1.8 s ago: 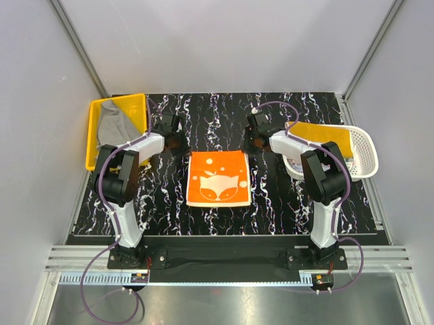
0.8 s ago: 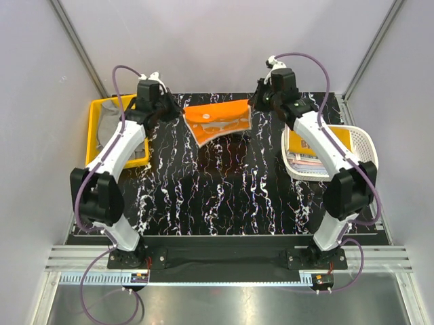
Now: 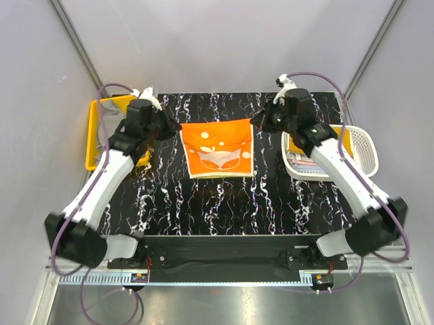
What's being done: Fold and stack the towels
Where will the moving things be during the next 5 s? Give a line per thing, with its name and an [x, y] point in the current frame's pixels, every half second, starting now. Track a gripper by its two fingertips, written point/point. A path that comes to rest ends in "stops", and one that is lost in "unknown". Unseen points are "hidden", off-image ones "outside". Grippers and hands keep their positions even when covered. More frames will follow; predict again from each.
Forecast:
orange fox-print towel: [218, 148] [217, 143] [216, 139] [216, 143] [216, 145] [216, 147] [216, 148] [215, 149] [214, 152] [211, 161] [209, 165]
robot's left gripper: [180, 127]/[180, 127] [187, 124]/[187, 124] [187, 119]/[187, 119] [186, 132]/[186, 132] [186, 142]/[186, 142] [186, 146]/[186, 146] [182, 148]/[183, 147] [194, 136]/[194, 136] [189, 153]/[189, 153] [182, 167]/[182, 167] [198, 160]/[199, 159]
robot's right gripper: [252, 121]/[252, 121] [247, 129]/[247, 129] [246, 125]/[246, 125] [248, 131]/[248, 131] [247, 142]/[247, 142] [246, 147]/[246, 147] [248, 149]/[251, 150] [238, 136]/[241, 137] [236, 156]/[239, 157] [234, 169]/[239, 170] [236, 163]/[245, 165]

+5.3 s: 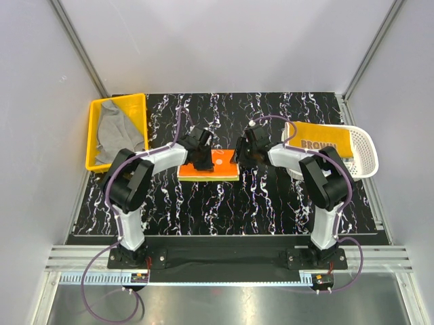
orange fox-print towel: [209, 165] [210, 165] [220, 165] [248, 159] [262, 144] [280, 130] [300, 133] [309, 138] [310, 140] stops
robot's left gripper: [211, 169]/[212, 169] [212, 170]/[213, 170] [209, 157]/[210, 157] [198, 163]/[199, 163] [196, 165]/[197, 165] [197, 166]/[198, 166] [198, 167]/[199, 167] [200, 171]/[201, 171] [200, 171]/[201, 171] [192, 161]/[194, 161] [148, 145]/[154, 141]
robot's right gripper: [232, 162]/[241, 164] [233, 165]/[234, 165] [244, 162]/[244, 162] [268, 145]/[268, 145] [281, 121]/[281, 121] [294, 111]/[294, 111] [328, 119]/[328, 119] [329, 141]/[342, 144] [303, 121]/[319, 126] [288, 142]/[303, 146] [284, 126]/[304, 133]

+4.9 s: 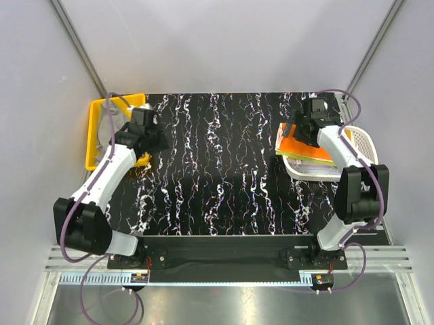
grey towel: [117, 135] [117, 135] [118, 136] [136, 139] [167, 143] [192, 170] [207, 194] [214, 201] stops
robot's left gripper: [163, 147]/[168, 145] [122, 150]/[133, 142] [122, 151]/[123, 151] [122, 115]/[122, 115] [187, 115]/[187, 115] [216, 201]/[216, 201] [224, 224]/[227, 225] [177, 182]/[186, 179] [160, 182]/[170, 174] [168, 181]/[174, 176] [169, 176]/[169, 176]
robot's right gripper: [286, 136]/[306, 143] [256, 121]/[277, 124] [254, 128]/[275, 130] [253, 125]/[274, 127] [257, 120]/[279, 123] [254, 127]/[276, 129] [221, 149]/[241, 145] [207, 158]/[217, 153] [190, 179]/[198, 173] [190, 176]/[199, 169] [191, 175]/[201, 167]

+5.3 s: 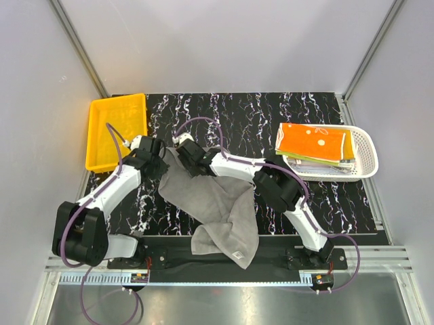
grey towel: [214, 200] [213, 198] [203, 170] [197, 141] [204, 131] [210, 128] [212, 121] [208, 119] [207, 136] stops
robot's left gripper: [164, 171]/[164, 171] [160, 158]/[160, 158] [153, 108]/[153, 108] [150, 79]/[150, 79] [127, 73]/[127, 73] [150, 32]/[150, 32] [174, 35]/[174, 35] [174, 59]/[174, 59] [173, 106]/[173, 106] [169, 143]/[174, 140] [167, 158]/[173, 153]
robot's right gripper: [192, 171]/[199, 166] [202, 161]/[202, 161] [222, 113]/[222, 113] [254, 78]/[254, 78] [287, 68]/[287, 68] [285, 45]/[285, 45] [265, 48]/[265, 48] [256, 69]/[256, 69] [248, 121]/[248, 121] [246, 140]/[246, 140] [246, 147]/[246, 147]

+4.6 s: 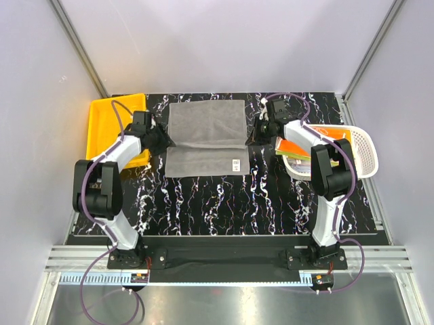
robot's left gripper: [166, 150]/[174, 145] [167, 157]/[172, 153] [168, 159]/[172, 155] [168, 158]/[173, 155] [171, 157]/[172, 156] [169, 158]/[174, 155] [173, 158]/[175, 156] [173, 155]/[173, 155] [169, 151]/[169, 151] [166, 144]/[166, 144] [165, 123]/[165, 123]
robot's right gripper: [247, 144]/[247, 144] [246, 148]/[246, 148] [246, 148]/[246, 148] [245, 147]/[245, 147] [245, 147]/[245, 147] [244, 148]/[244, 148] [244, 147]/[244, 147] [244, 147]/[244, 147] [245, 143]/[245, 143] [245, 140]/[245, 140] [244, 125]/[244, 125]

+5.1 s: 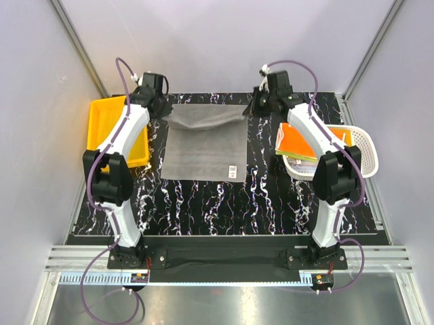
grey towel: [205, 142] [205, 139] [205, 142] [206, 144] [206, 145] [206, 147] [206, 148] stops
robot's left gripper: [166, 113]/[166, 113] [164, 87]/[164, 87] [161, 113]/[161, 113] [165, 145]/[165, 145] [162, 137]/[162, 137] [164, 158]/[164, 158] [165, 173]/[165, 173] [164, 173]/[164, 173] [161, 175]/[166, 173] [185, 161]/[188, 160] [193, 176]/[195, 175]
robot's right gripper: [245, 114]/[245, 114] [248, 101]/[248, 101] [246, 126]/[246, 126] [242, 156]/[242, 156] [244, 145]/[244, 145] [242, 161]/[242, 161] [242, 179]/[242, 179] [244, 178]/[244, 178] [248, 178]/[252, 178] [230, 175]/[234, 175] [231, 182]/[235, 182]

